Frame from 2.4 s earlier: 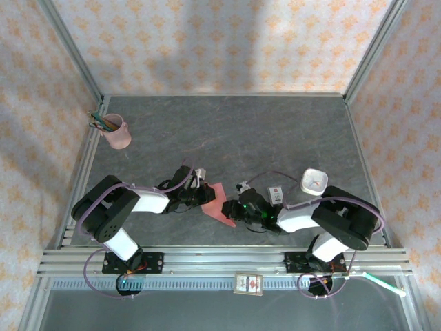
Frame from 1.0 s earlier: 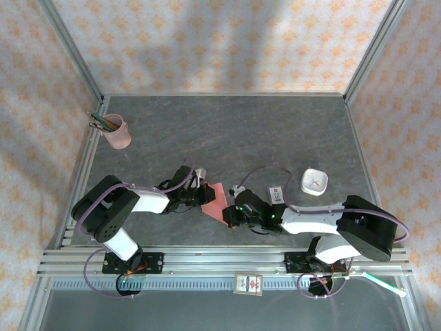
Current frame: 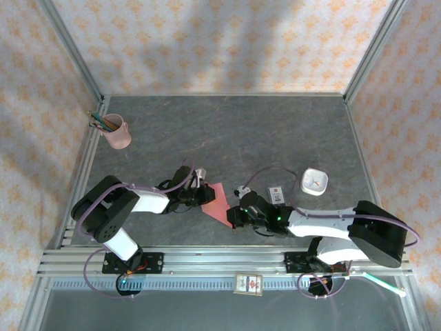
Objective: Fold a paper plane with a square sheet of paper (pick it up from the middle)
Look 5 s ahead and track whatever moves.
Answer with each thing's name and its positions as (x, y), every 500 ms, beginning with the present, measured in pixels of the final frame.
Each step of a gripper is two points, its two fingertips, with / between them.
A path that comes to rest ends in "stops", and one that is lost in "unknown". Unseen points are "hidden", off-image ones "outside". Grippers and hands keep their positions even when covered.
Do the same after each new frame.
robot's right gripper: (228, 214)/(228, 213) (226, 219)/(227, 219) (228, 218)/(228, 218) (229, 219)/(229, 219) (229, 220)/(230, 220) (228, 218)/(228, 218) (227, 220)/(228, 220) (229, 222)/(229, 222) stops

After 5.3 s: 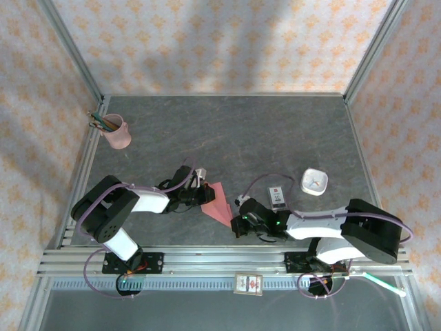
robot's right gripper: (232, 224)/(232, 224) (229, 221)/(229, 221) (233, 217)/(235, 217) (226, 223)/(226, 223) (227, 221)/(227, 221) (229, 224)/(229, 224) (232, 225)/(232, 225) (233, 228)/(233, 228) (237, 230)/(237, 230) (225, 217)/(225, 217) (226, 219)/(226, 219)

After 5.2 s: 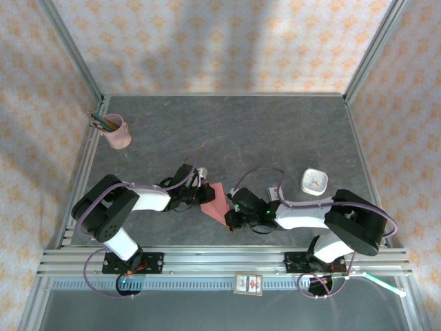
robot's left gripper: (214, 195)/(215, 195) (214, 195)/(215, 195) (213, 191)/(216, 191) (218, 210)/(218, 210) (225, 215)/(225, 215) (226, 213)/(227, 213) (226, 212)/(227, 212) (224, 206)/(224, 206) (222, 196)/(222, 196) (221, 186)/(221, 186) (214, 172)/(214, 172)

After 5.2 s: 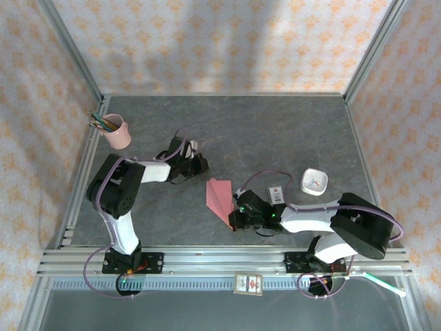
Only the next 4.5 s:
pink paper sheet: (220, 200) (221, 200) (222, 201) (221, 201) (233, 180) (225, 192) (241, 174) (237, 184) (224, 187) (223, 188)
robot's left gripper: (208, 167)/(209, 166) (203, 182)/(207, 181) (201, 182)/(206, 181) (201, 183)/(205, 182) (187, 172)/(193, 170) (174, 170)/(180, 167) (175, 171)/(181, 167) (167, 168)/(173, 164) (166, 168)/(172, 164) (190, 178)/(193, 176)
robot's right gripper: (231, 220)/(231, 220) (224, 201)/(231, 200) (223, 201)/(231, 200) (224, 201)/(225, 201) (236, 169)/(236, 169) (223, 197)/(226, 196) (239, 179)/(239, 179) (233, 194)/(233, 194) (214, 201)/(218, 198) (231, 189)/(235, 188)

